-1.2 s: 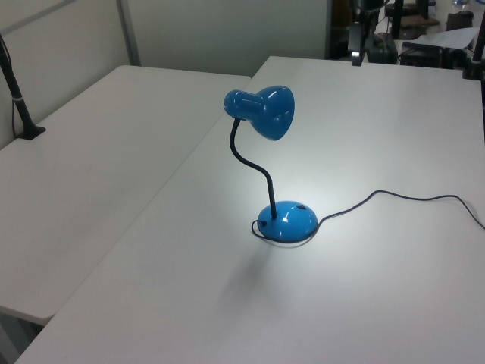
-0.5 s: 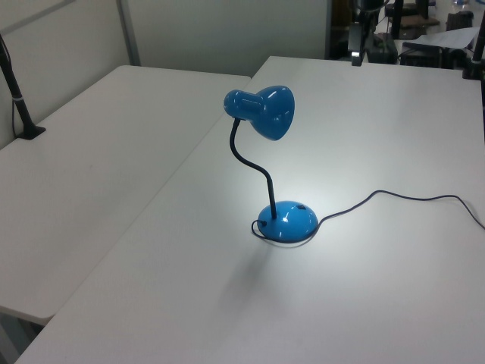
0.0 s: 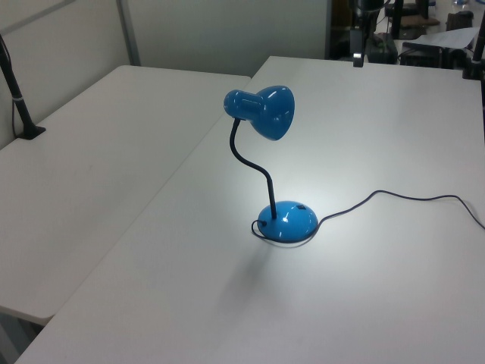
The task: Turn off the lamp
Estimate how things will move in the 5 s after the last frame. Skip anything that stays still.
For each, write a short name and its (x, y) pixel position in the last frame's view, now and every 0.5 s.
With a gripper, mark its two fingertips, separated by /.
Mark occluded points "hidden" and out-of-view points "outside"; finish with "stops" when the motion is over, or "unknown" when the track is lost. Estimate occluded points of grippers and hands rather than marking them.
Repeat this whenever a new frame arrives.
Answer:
gripper: (365, 54)/(357, 67) (361, 63)/(361, 63) (355, 81)/(355, 81) (330, 136)/(330, 136) (316, 177)/(316, 177) (307, 195)/(307, 195) (303, 207)/(303, 207) (301, 207)/(301, 207) (301, 207)/(302, 207) (302, 207)/(302, 207) (311, 209)/(312, 209)

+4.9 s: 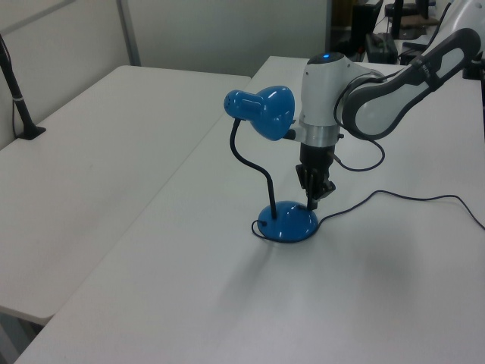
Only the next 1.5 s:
gripper: (311, 209)/(311, 209) (329, 196)/(329, 196) (346, 115)/(346, 116) (347, 76)/(346, 78)

